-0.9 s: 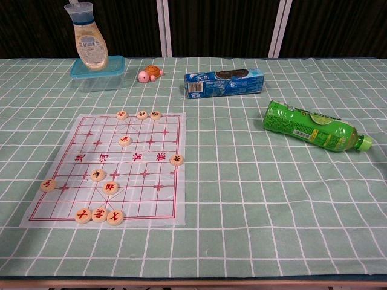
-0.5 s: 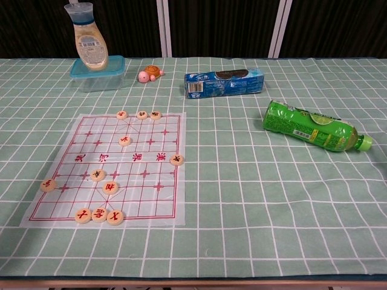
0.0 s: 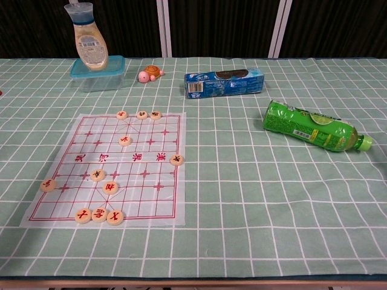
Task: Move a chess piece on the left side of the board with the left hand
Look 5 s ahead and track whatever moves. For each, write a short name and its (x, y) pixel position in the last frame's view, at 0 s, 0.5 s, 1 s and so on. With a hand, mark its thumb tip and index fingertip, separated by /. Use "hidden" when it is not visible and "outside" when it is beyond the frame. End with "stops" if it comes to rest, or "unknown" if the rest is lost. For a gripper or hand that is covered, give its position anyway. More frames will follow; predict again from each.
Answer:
round wooden chess piece with red character: (48, 185) (48, 185) (48, 185) (48, 185) (48, 185) (48, 185) (48, 185) (51, 183) (57, 170) (62, 165) (70, 163)
left robot hand: (0, 157)/(1, 93) (0, 172)/(27, 109) (16, 187)/(37, 154) (27, 191)/(41, 168) (35, 193)/(48, 172) (41, 194)/(51, 175) (43, 192)/(50, 177) (46, 189)/(52, 175) (52, 177)/(58, 163) (58, 171)/(63, 158) (67, 168)/(71, 155)

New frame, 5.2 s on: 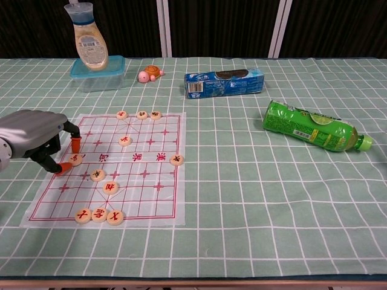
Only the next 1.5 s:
left robot hand: (71, 166)/(76, 152) (69, 167)/(73, 155) (67, 172)/(82, 135) (34, 150)/(47, 89)

